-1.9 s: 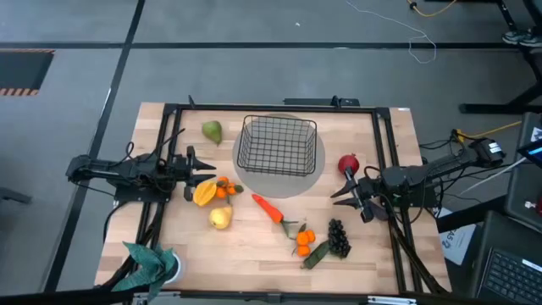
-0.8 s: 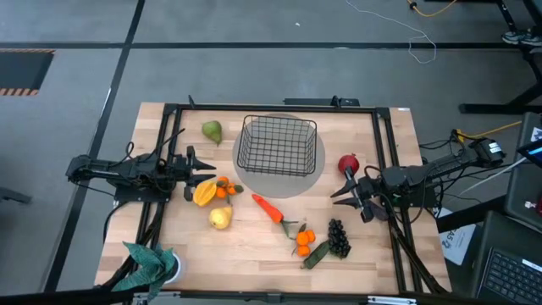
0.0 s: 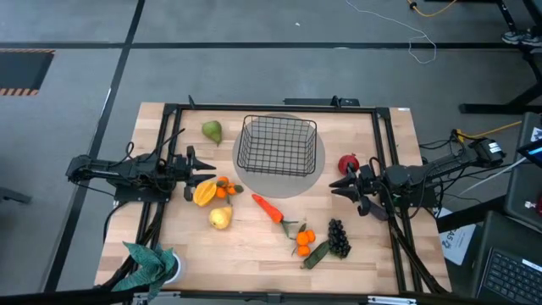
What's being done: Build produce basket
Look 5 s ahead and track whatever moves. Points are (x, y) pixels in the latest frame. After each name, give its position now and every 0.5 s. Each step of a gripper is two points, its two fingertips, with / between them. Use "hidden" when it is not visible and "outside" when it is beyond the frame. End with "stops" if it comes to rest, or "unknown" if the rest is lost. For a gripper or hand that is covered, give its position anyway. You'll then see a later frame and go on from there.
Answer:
robot's right gripper: (331, 191)/(330, 186) (331, 191)/(329, 186) (320, 185)/(320, 180) (309, 190)/(309, 184) (306, 192)/(307, 187) (306, 193)/(307, 187) (306, 193)/(307, 187) (307, 198)/(307, 193) (318, 229)/(315, 224) (309, 213)/(308, 207) (297, 213)/(297, 207)

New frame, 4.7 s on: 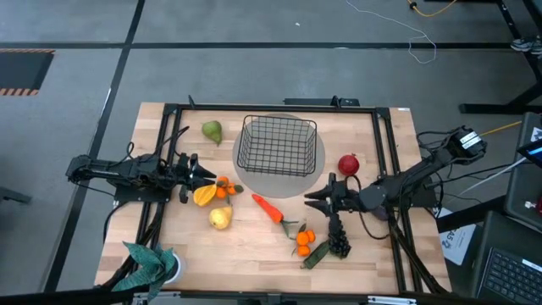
robot's right gripper: (304, 203)/(304, 198) (307, 215)/(308, 209) (329, 228)/(330, 222) (329, 230)/(330, 224) (347, 217)/(349, 212) (360, 207)/(363, 202) (360, 197)/(363, 192) (362, 199)/(366, 193) (361, 206)/(369, 198) (360, 213)/(368, 206) (358, 213)/(363, 209)

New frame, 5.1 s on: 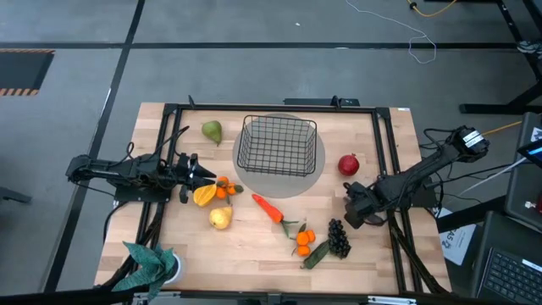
purple eggplant: (367, 213) (357, 211) (324, 197) (308, 172) (292, 155) (283, 152) (259, 164) stops
robot's right gripper: (359, 212)/(361, 209) (351, 211)/(351, 209) (317, 193)/(317, 191) (295, 162)/(296, 160) (280, 148)/(280, 146) (281, 144)/(284, 135) (283, 145)/(288, 134) (300, 144)/(306, 134) (321, 166)/(327, 158) (314, 192)/(320, 183) (314, 219)/(317, 209)

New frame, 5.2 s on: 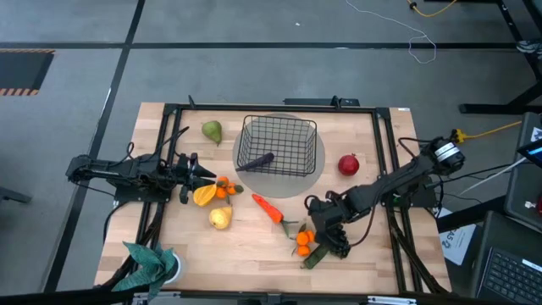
dark grape bunch: (338, 239) (338, 239) (337, 239) (337, 240) (335, 241) (333, 241) (326, 232) (314, 206) (300, 170) (289, 140) (288, 140)
robot's right gripper: (317, 230)/(320, 220) (336, 229)/(343, 221) (339, 227)/(346, 219) (334, 223)/(341, 216) (332, 240)/(339, 232) (330, 245)/(336, 237) (329, 234)/(330, 230) (314, 209)/(314, 208) (299, 172)/(300, 172) (293, 138)/(293, 138) (293, 132)/(294, 129)

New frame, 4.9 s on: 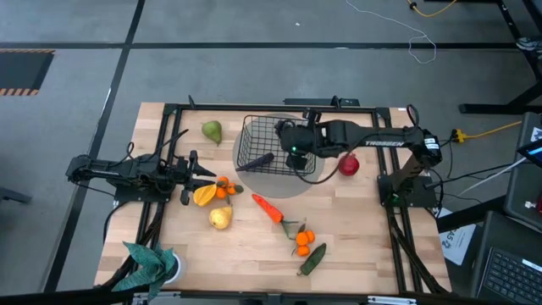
dark grape bunch: (287, 137) (290, 152) stops
robot's left gripper: (216, 176)/(215, 182) (216, 176)/(215, 182) (216, 176)/(215, 182) (215, 177)/(213, 182) (219, 176)/(219, 179) (225, 182)/(225, 186) (228, 184)/(228, 188) (227, 182)/(228, 188) (225, 179)/(226, 186) (227, 182)/(228, 187) (232, 186)/(232, 186)
robot's right gripper: (293, 134)/(293, 133) (290, 134)/(293, 126) (297, 152)/(302, 143) (327, 199)/(329, 188) (336, 221)/(339, 210) stops

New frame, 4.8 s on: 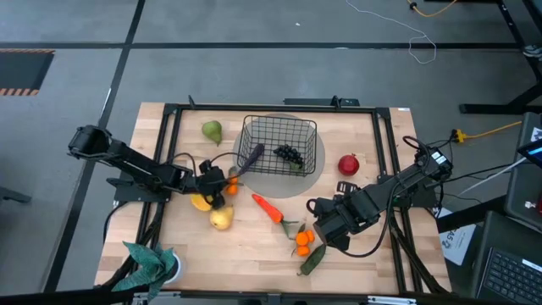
tangerine cluster with leaves: (229, 184) (236, 197) (261, 168) (265, 164) (268, 159) stops
robot's left gripper: (228, 184)/(228, 184) (238, 199)/(238, 199) (260, 166)/(260, 166) (268, 141)/(270, 147) (246, 166)/(247, 172) (220, 219)/(218, 226) (206, 201)/(204, 208) (203, 195)/(200, 202) (203, 194)/(201, 201) (202, 194)/(200, 201) (200, 198)/(200, 199)

